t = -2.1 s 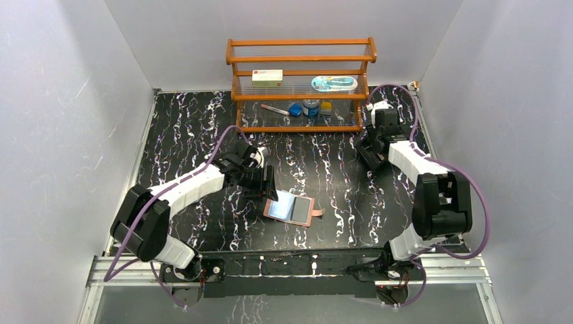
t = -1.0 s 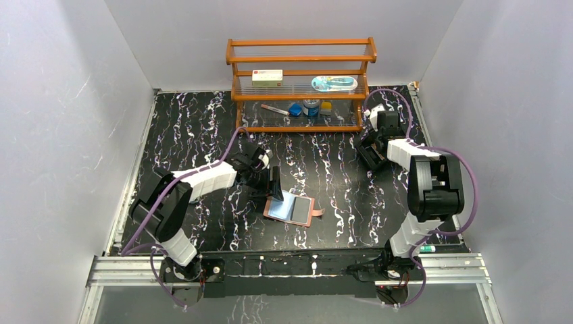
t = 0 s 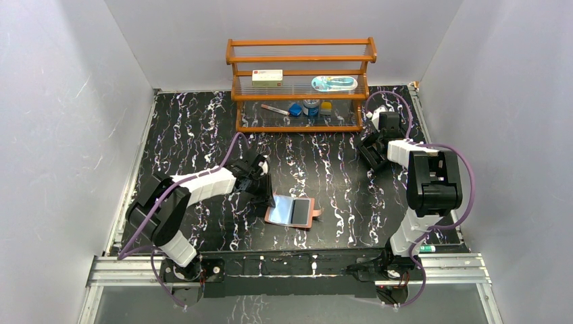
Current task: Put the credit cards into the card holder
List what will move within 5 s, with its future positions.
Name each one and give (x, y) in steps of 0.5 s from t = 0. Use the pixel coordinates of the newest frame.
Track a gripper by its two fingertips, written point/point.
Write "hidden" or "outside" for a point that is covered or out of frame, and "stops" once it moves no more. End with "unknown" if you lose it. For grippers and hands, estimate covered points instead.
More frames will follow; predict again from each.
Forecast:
black credit card: hidden hidden hidden (384, 122) (339, 152) (312, 185) (297, 204) stops
robot's right gripper: (402, 144)/(406, 141) (403, 141)/(404, 141) (399, 137)/(399, 137) (388, 131)/(388, 131) (339, 155)/(339, 155) (304, 199)/(304, 199) (301, 207)/(301, 207) (306, 202)/(306, 202) (305, 207)/(305, 207) stops

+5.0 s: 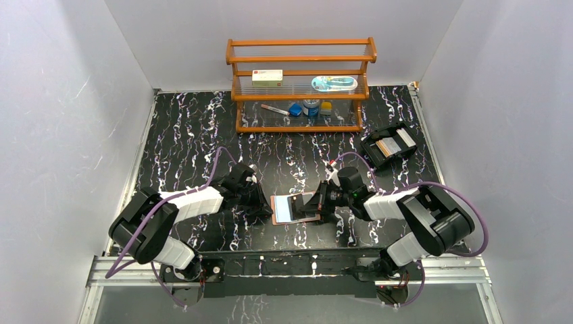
black credit card: (298, 207) (291, 208) (288, 208) stops
robot's left gripper: (271, 212)/(272, 211) (271, 212)/(273, 211) (272, 212)/(273, 211) (272, 212)/(273, 211) (270, 212)/(272, 211) (269, 209)/(272, 208) (271, 197)/(282, 193) (278, 202)/(289, 197) stops
robot's right gripper: (302, 209)/(302, 209) (295, 210)/(298, 211) (297, 206)/(303, 208) (294, 208)/(296, 208) (290, 209)/(290, 210) (294, 206)/(296, 206) stops

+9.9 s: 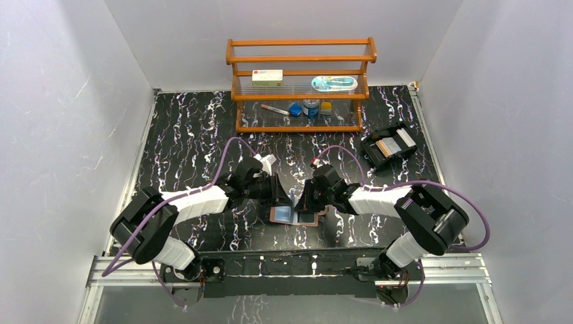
brown card holder: (295, 210) (295, 210) (295, 210) (298, 210) (301, 209) (301, 210) (301, 210) (301, 210) (301, 210) (308, 211) (312, 211)
robot's right gripper: (296, 208)/(296, 208) (296, 208)/(296, 208) (297, 208)/(297, 208) (297, 208)/(297, 208) (302, 208)/(303, 208) (303, 208)/(304, 208) (303, 208)/(303, 208) (303, 208)/(303, 208) (303, 208)/(303, 208) (302, 205)/(306, 205) (303, 203)/(309, 203)

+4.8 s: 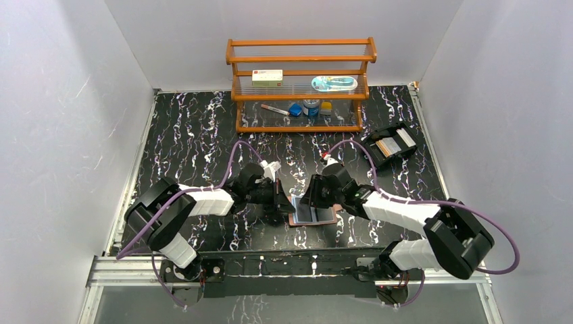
brown card holder: (312, 211) (312, 211) (312, 211) (314, 211) (315, 210) (303, 213) (303, 214) (304, 210) (301, 206) (298, 206) (295, 207)
robot's left gripper: (295, 210)/(296, 210) (292, 211)/(295, 210) (287, 209)/(297, 207) (295, 209)/(300, 208) (298, 209)/(299, 209) (285, 209)/(286, 209) (289, 211)/(290, 210) (290, 207)/(291, 207) (280, 191)/(282, 191) (268, 196)/(269, 196) (277, 200)/(279, 200)
robot's right gripper: (301, 201)/(307, 202) (311, 204)/(316, 204) (314, 204)/(316, 204) (311, 205)/(313, 205) (311, 206)/(313, 207) (307, 204)/(310, 204) (303, 205)/(306, 205) (300, 205)/(303, 205) (301, 193)/(308, 193) (302, 200)/(308, 200) (309, 191)/(319, 191)

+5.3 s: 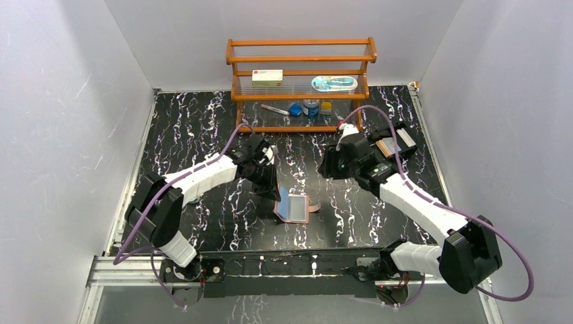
black credit card: hidden hidden hidden hidden hidden hidden hidden hidden hidden (379, 124) (323, 166)
robot's left gripper: (278, 199)/(280, 199) (263, 202)/(272, 201) (252, 184)/(265, 185) (251, 184)/(264, 187) (251, 184)/(264, 188) (250, 184)/(264, 187) (250, 184)/(264, 187) (250, 184)/(264, 187) (252, 185)/(266, 188) (258, 197)/(272, 197) (256, 202)/(270, 200)
robot's right gripper: (319, 170)/(330, 169) (358, 145)/(369, 145) (386, 141)/(398, 138) (397, 145)/(407, 140) (403, 141)/(408, 139) (401, 141)/(409, 137) (405, 139)/(409, 137) (406, 136)/(406, 136) (398, 133)/(398, 133) (371, 129)/(371, 129) (321, 173)/(321, 173)

